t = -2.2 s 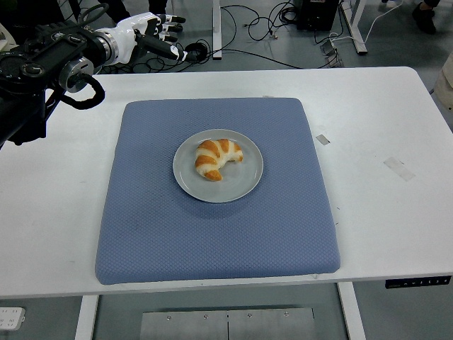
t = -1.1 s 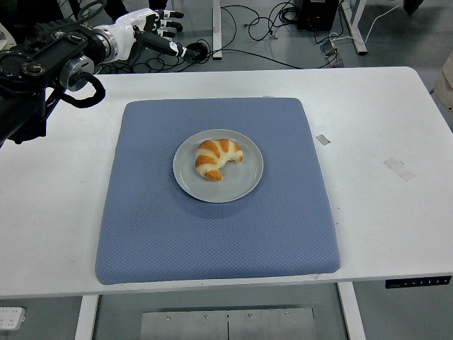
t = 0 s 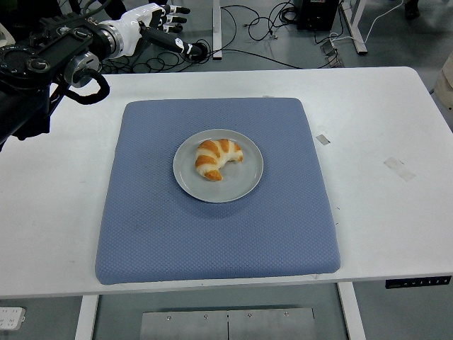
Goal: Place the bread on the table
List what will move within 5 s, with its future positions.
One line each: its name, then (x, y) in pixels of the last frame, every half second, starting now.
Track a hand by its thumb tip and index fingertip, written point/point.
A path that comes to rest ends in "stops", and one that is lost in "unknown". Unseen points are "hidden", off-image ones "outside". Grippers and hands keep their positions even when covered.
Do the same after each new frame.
black and white robot hand: (202, 51)/(190, 11) (215, 45)/(208, 1) (229, 78)/(235, 32) (226, 110)/(246, 68) (217, 135)/(244, 96) (211, 154)/(234, 118) (214, 157)/(234, 121) (220, 165)/(239, 128) (221, 167)/(239, 132) (221, 165)/(237, 138) (221, 162)/(235, 141)

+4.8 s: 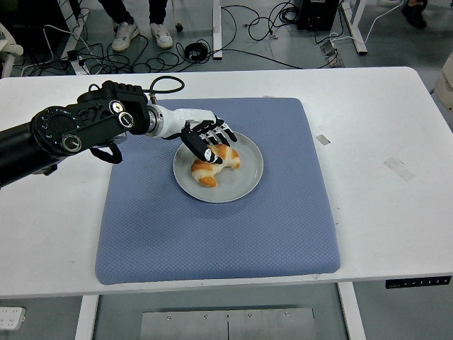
croissant: (214, 164) (214, 165) (212, 167) (212, 169) (210, 162) (186, 140) (161, 129) (145, 130) (144, 141) (146, 145) (146, 145)
black and white robot hand: (222, 161)/(236, 140) (220, 163)/(234, 142) (220, 162)/(233, 146) (220, 161)/(231, 150) (219, 154)/(229, 144) (194, 132)/(203, 121) (169, 121)/(177, 110) (151, 122)/(159, 111) (151, 132)/(158, 122) (153, 137)/(161, 122) (152, 135)/(160, 109)

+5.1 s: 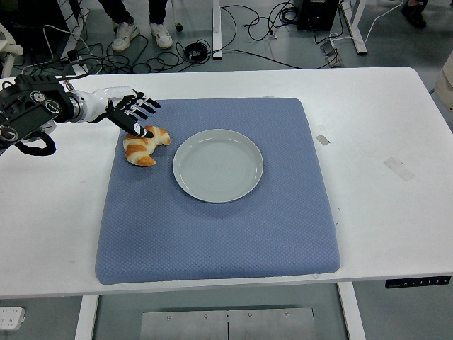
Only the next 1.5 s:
black and white robot hand: (152, 135)/(160, 106) (167, 100)/(166, 62) (156, 41)/(147, 5) (143, 21)/(126, 0)

